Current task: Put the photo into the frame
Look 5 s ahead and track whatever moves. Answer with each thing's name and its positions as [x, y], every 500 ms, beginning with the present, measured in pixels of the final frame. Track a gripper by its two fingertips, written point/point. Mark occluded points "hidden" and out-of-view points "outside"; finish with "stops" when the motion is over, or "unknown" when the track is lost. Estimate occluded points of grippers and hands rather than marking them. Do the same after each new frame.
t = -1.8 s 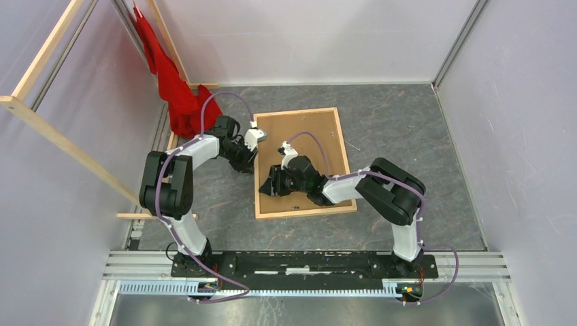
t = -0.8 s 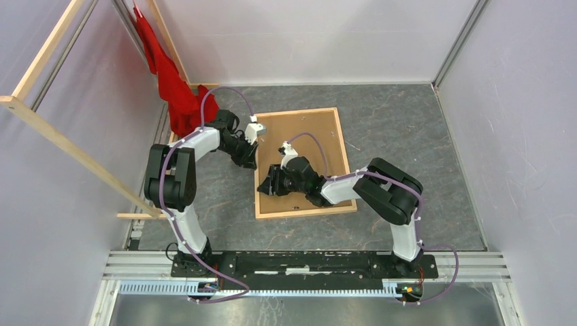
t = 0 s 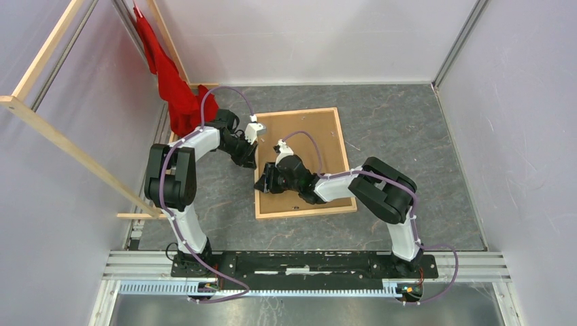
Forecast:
wooden picture frame with brown backing: [300, 162] [300, 162] [301, 163] [305, 164] [317, 179] [324, 187] stops
robot's left gripper: [255, 167]/[256, 168] [254, 165]/[255, 166] [252, 142]/[258, 145] [258, 140]/[261, 141] [276, 160]/[278, 161] stops
robot's right gripper: [255, 186]/[262, 185] [260, 185]/[268, 184] [275, 146]/[284, 145] [284, 153]/[293, 153] [291, 160]/[300, 160] [284, 155]/[294, 154] [282, 157]/[291, 156] [280, 158]/[288, 157] stops

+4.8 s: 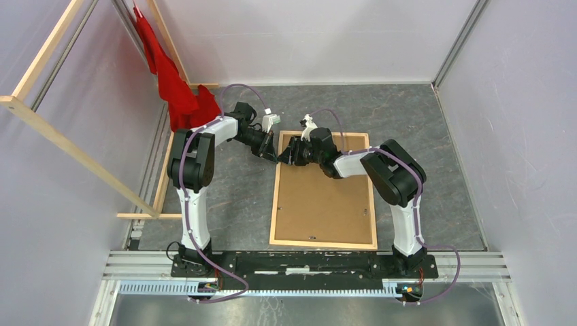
wooden picture frame with brown backing: [324, 187] [324, 187] [324, 187] [324, 187] [324, 187] [324, 187] [324, 187] [324, 187] [319, 181] [314, 174] [311, 171]
robot's left gripper: [277, 162]/[278, 162] [278, 162]/[278, 162] [277, 162]/[277, 162] [277, 162]/[277, 162] [277, 162]/[277, 162] [277, 162]/[277, 162] [265, 161]/[268, 164] [264, 183]/[267, 190] [268, 190]/[271, 197] [269, 200]/[271, 214] [249, 127]/[256, 137]
robot's right gripper: [278, 159]/[285, 159] [278, 159]/[285, 159] [279, 159]/[286, 159] [278, 160]/[285, 160] [277, 158]/[284, 159] [276, 157]/[283, 158] [314, 134]/[330, 136] [359, 154]/[378, 162] [322, 126]/[339, 130] [302, 122]/[322, 123] [339, 137]/[363, 139]

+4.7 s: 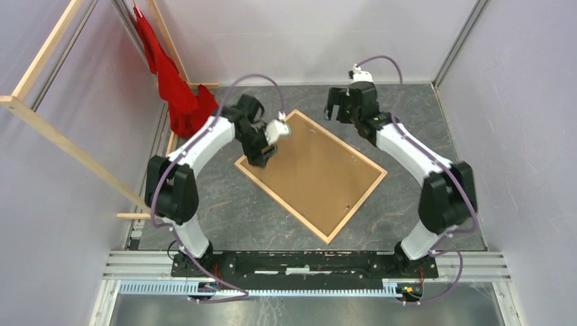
wooden picture frame with brown backing: [311, 171] [311, 171] [312, 173] [314, 178] [319, 186] stops
robot's left gripper: [260, 155]/[264, 167] [247, 130]/[253, 135] [248, 144]/[253, 148] [245, 172]/[248, 178] [251, 192]/[253, 200] [255, 179]/[259, 183] stops
robot's right gripper: [326, 111]/[349, 112] [356, 176]/[379, 179] [355, 194]/[376, 200] [358, 174]/[377, 182] [361, 155]/[381, 163] [333, 150]/[351, 152] [278, 167]/[293, 164] [264, 177]/[276, 172] [263, 177]/[272, 173] [260, 179]/[268, 175] [259, 179]/[267, 176]

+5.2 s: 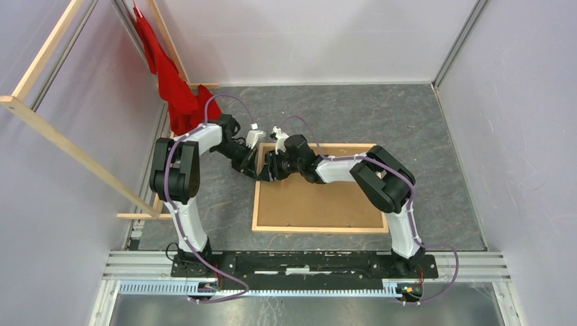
robot's left gripper: [257, 179]/[257, 179] [257, 179]/[257, 179] [257, 179]/[257, 179] [257, 179]/[257, 179] [257, 179]/[257, 179] [257, 179]/[257, 179] [256, 179]/[256, 179] [256, 179]/[256, 179] [256, 179]/[256, 179] [246, 183]/[247, 183] [253, 196]/[253, 196]
robot's right gripper: [258, 179]/[266, 176] [258, 179]/[265, 176] [261, 182]/[268, 180] [259, 181]/[266, 179] [256, 180]/[263, 178] [256, 179]/[263, 178] [259, 180]/[267, 178] [255, 179]/[263, 177] [257, 179]/[266, 176] [340, 156]/[361, 159] [362, 167]/[382, 174]

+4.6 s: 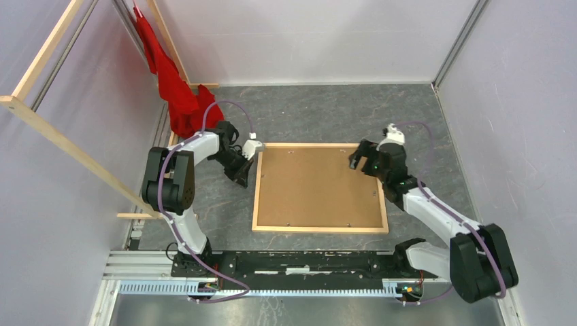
wooden picture frame with brown backing: [319, 186] [318, 182] [311, 175] [307, 172] [308, 172] [313, 178] [319, 182] stops
robot's left gripper: [247, 186]/[247, 186] [253, 196]/[253, 197] [257, 217]/[259, 222] [262, 182]/[264, 192] [239, 149]/[242, 152] [249, 175]/[251, 178] [258, 201]/[260, 205] [261, 186]/[264, 190] [264, 192]/[265, 194] stops
robot's right gripper: [349, 157]/[371, 162] [359, 163]/[379, 171] [321, 122]/[340, 125] [324, 119]/[345, 122] [341, 173]/[362, 175] [344, 190]/[363, 194] [350, 165]/[371, 168] [328, 168]/[345, 167] [293, 192]/[307, 188] [272, 201]/[285, 196] [271, 201]/[284, 197]

